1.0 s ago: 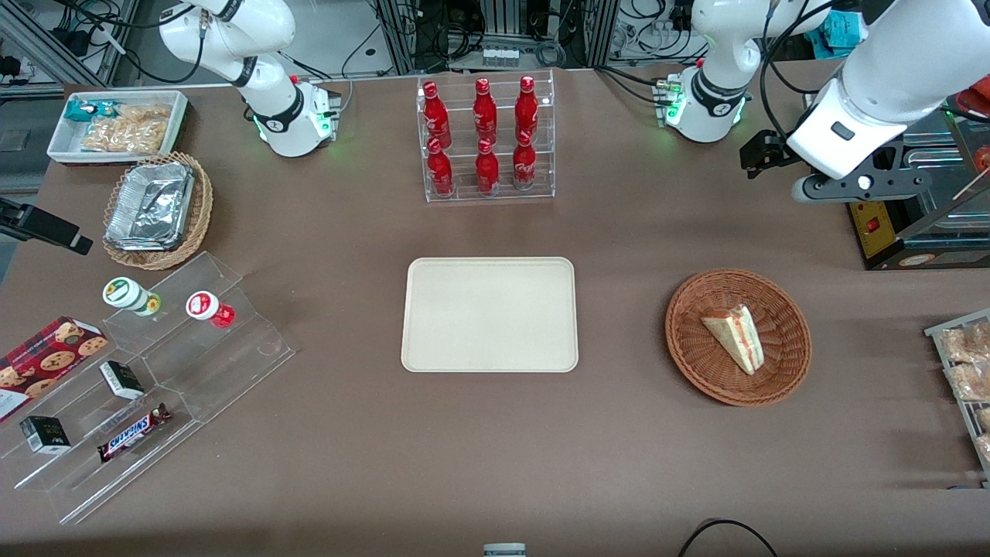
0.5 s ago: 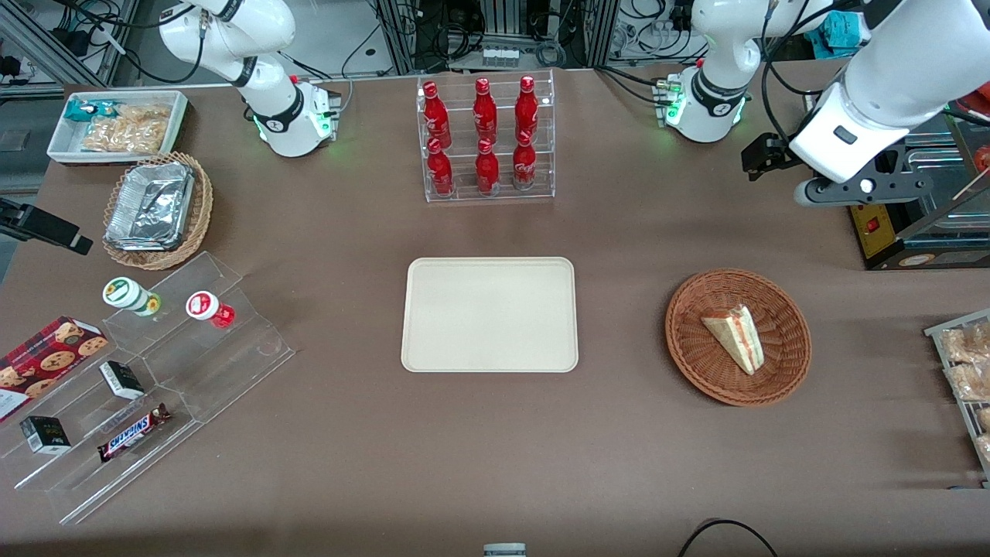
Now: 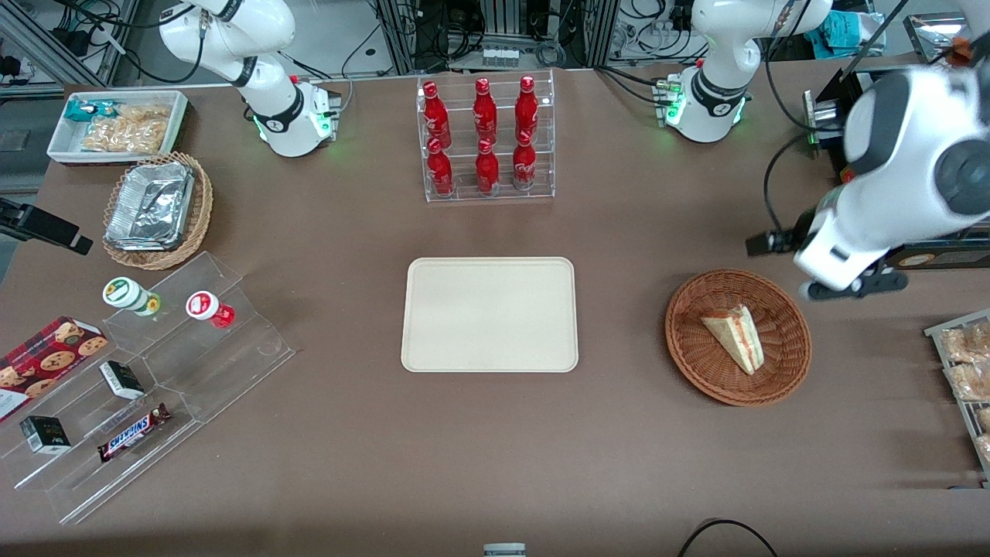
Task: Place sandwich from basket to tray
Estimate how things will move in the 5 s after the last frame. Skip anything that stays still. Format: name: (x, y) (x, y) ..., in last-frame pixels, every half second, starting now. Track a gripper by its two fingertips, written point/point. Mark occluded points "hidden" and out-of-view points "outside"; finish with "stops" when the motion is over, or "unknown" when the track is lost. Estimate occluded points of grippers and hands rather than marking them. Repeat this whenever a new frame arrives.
triangular sandwich: (736, 337) (736, 337) (736, 339) (736, 340) (735, 340) (735, 339) (733, 341) (726, 348) (604, 317) (492, 304) (483, 306)
gripper: (754, 253)/(807, 245) (731, 296)/(771, 277) (721, 318)/(754, 295) (723, 325)/(755, 299) (728, 332)/(754, 301) (737, 352)/(750, 313) (724, 357)/(732, 322) (722, 348)/(728, 336) (591, 294)/(598, 290) (482, 281)/(489, 279) (476, 293)/(487, 292)

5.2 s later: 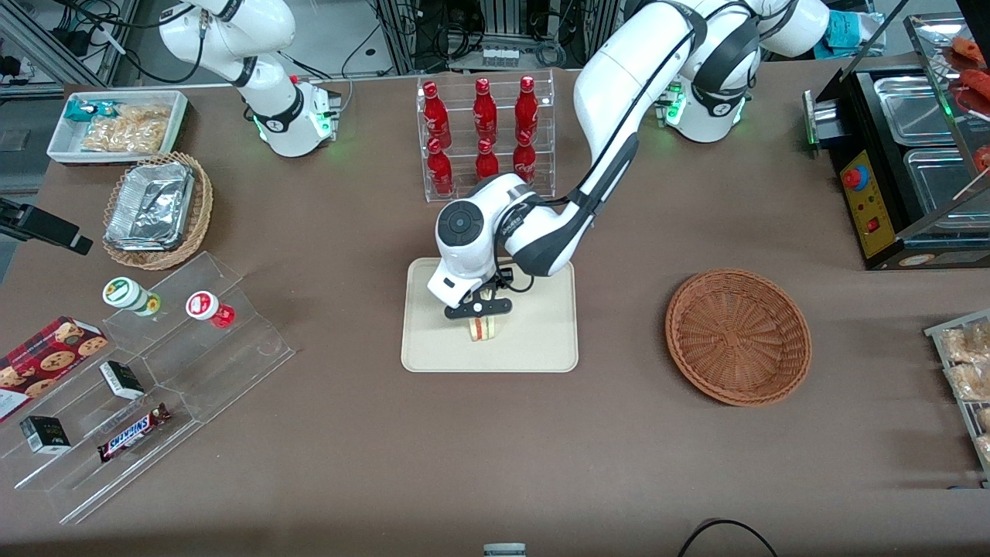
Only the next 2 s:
gripper: (470, 294)/(493, 291) (479, 301)/(524, 293) (612, 265)/(669, 260) (739, 233)/(802, 233) (736, 181)/(801, 183)

